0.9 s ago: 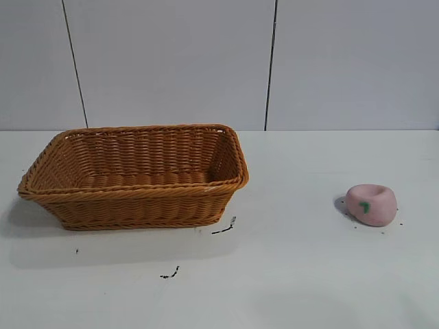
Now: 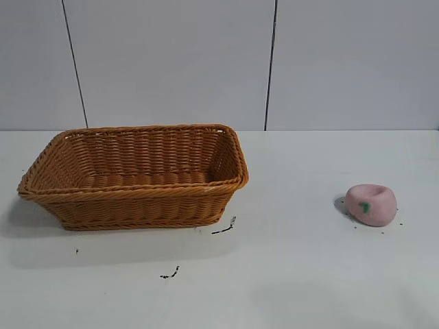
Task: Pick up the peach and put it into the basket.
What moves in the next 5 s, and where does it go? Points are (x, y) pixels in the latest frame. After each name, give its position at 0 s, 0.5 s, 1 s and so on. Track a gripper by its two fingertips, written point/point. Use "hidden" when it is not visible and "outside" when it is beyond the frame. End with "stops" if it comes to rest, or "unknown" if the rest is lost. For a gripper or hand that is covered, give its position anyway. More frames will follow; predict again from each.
pink plush peach: (371, 205) (371, 205) (371, 205) (371, 205) (371, 205) (373, 200) (375, 140) (342, 50) (231, 46) (170, 127) (155, 168)
black robot gripper: outside outside (387, 122)/(429, 118) (342, 170)/(408, 166) (335, 201)/(396, 197) (348, 205)/(382, 202) (364, 145)/(368, 144) (332, 55)/(336, 53) (221, 52)/(226, 50) (162, 132)/(166, 131) (134, 170)/(181, 154)

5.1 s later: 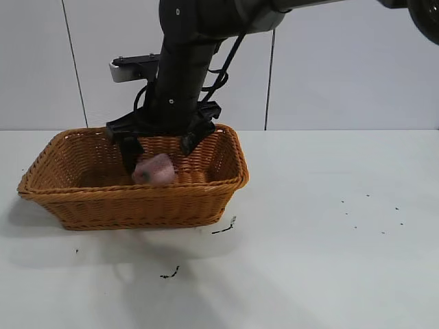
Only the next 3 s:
black robot gripper: (130, 173)/(185, 155) (173, 102)/(232, 93) (268, 67)/(325, 65) (331, 51)/(395, 52) outside outside outside

